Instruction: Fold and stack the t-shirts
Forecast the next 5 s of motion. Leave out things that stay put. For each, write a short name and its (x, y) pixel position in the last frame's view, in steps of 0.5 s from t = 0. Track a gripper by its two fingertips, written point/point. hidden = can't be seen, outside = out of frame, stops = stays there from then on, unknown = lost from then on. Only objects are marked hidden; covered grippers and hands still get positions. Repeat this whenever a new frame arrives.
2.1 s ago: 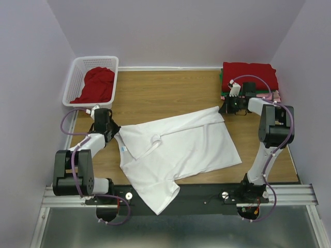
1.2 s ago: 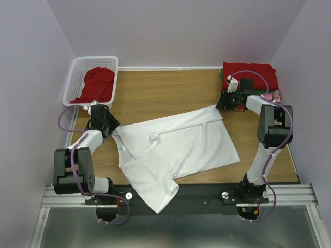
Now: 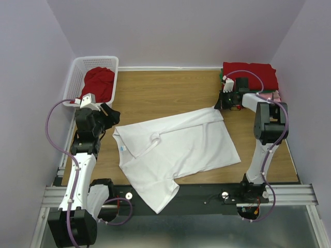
white t-shirt: (173, 151) (175, 145) (177, 135) (178, 133) (178, 133) (178, 133) (172, 125) (166, 117) (163, 115) stops
robot's left gripper: (109, 116)/(119, 112) (109, 116)/(119, 112) (112, 117)/(122, 113) (122, 108)/(132, 106) (137, 114)/(141, 114) (138, 121)/(141, 121) (137, 110)/(139, 110) (130, 98)/(133, 98) (136, 94)/(144, 94) (121, 81)/(138, 86) (140, 139)/(152, 143)
robot's right gripper: (215, 108)/(215, 108) (213, 99)/(213, 99) (210, 87)/(210, 87) (205, 81)/(216, 77) (203, 105)/(213, 98) (203, 113)/(212, 106) (206, 112)/(215, 105) (206, 112)/(214, 106) (206, 117)/(214, 109) (206, 131)/(211, 117) (207, 135)/(212, 121)

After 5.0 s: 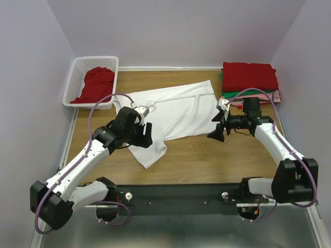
robot's left gripper: (140, 139)/(152, 143) (139, 156)/(149, 157) (142, 164)/(151, 163) (144, 163)/(150, 160) (143, 168)/(148, 165) (143, 169)/(148, 166) (145, 166)/(145, 166) (147, 162)/(147, 162) (149, 160)/(149, 160) stops
robot's right gripper: (207, 135)/(212, 121) (208, 135)/(212, 122) (208, 136)/(212, 122) (208, 136)/(212, 123) (209, 136)/(213, 122) (209, 136)/(214, 122) (210, 135)/(215, 122) (213, 135)/(218, 121) (221, 132)/(222, 119) (222, 133)/(222, 123) (225, 132)/(225, 127)

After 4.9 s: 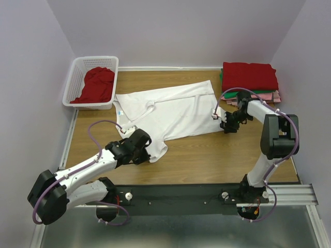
white t-shirt: (163, 115) (163, 114) (164, 114) (164, 113) (166, 111) (167, 110) stops
robot's left gripper: (149, 158)/(149, 158) (149, 158)/(149, 158) (150, 155)/(150, 155) (149, 148)/(149, 148) (142, 140)/(142, 140) (138, 132)/(138, 132) (137, 127)/(137, 127) (136, 121)/(136, 121) (132, 115)/(132, 115) (128, 110)/(128, 110) (125, 108)/(125, 108)
robot's right gripper: (224, 133)/(224, 126) (225, 130)/(225, 129) (224, 130)/(224, 130) (224, 129)/(224, 129) (223, 123)/(223, 123) (223, 121)/(223, 121) (225, 122)/(225, 122) (226, 125)/(226, 125) (225, 118)/(225, 118) (223, 112)/(223, 112) (218, 108)/(218, 108)

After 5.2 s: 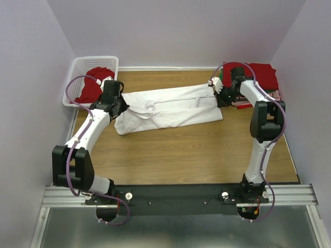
robot's left gripper: (124, 107)/(124, 107) (125, 101)/(125, 101) (126, 101)/(126, 101) (129, 96)/(129, 96) (130, 93)/(130, 93) (131, 91)/(131, 91) (130, 92)/(134, 92) (120, 72)/(132, 71) (103, 99)/(118, 98) (98, 104)/(114, 102) (97, 103)/(113, 101)
robot's right gripper: (218, 107)/(218, 107) (218, 106)/(218, 106) (218, 106)/(218, 106) (218, 107)/(218, 107) (218, 106)/(218, 106) (218, 106)/(218, 106) (218, 105)/(218, 105) (215, 103)/(219, 99) (188, 109)/(190, 103) (147, 110)/(149, 104) (151, 104)/(153, 102)

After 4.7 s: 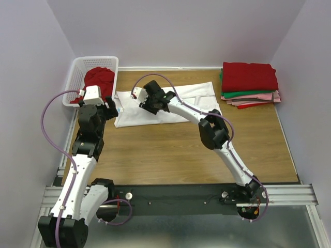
white t-shirt: (168, 105) (168, 105) (168, 105) (168, 105) (168, 105) (168, 105) (168, 105) (168, 105) (168, 105) (169, 107) (174, 114)
robot's right gripper: (150, 111)/(153, 105) (152, 101)/(154, 99) (161, 97)/(165, 93) (181, 116)/(185, 103) (203, 126)/(206, 114) (205, 119)/(206, 115) (209, 128)/(209, 128) (210, 131)/(212, 123) (207, 120)/(209, 113) (207, 117)/(207, 117) (214, 134)/(214, 134)

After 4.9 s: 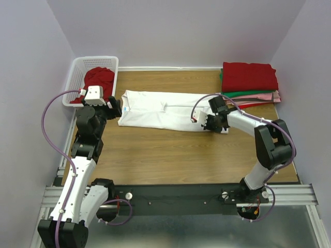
white t-shirt: (172, 112) (181, 125) (185, 131) (185, 131) (185, 131) (185, 128) (187, 120) (189, 114) stops
robot's left gripper: (103, 100)/(119, 100) (103, 100)/(119, 100) (102, 100)/(118, 100) (103, 101)/(119, 100) (104, 101)/(119, 100) (104, 101)/(120, 100) (104, 101)/(120, 100) (113, 100)/(129, 102) (176, 133)/(184, 142) (206, 152)/(213, 160) (206, 153)/(211, 158)
robot's right gripper: (213, 130)/(213, 130) (219, 153)/(219, 153) (213, 149)/(213, 141) (170, 107)/(174, 102) (163, 102)/(171, 98) (163, 105)/(163, 105) (175, 86)/(175, 86) (179, 89)/(191, 83) (220, 110)/(231, 102) (234, 112)/(246, 107) (233, 112)/(245, 107)

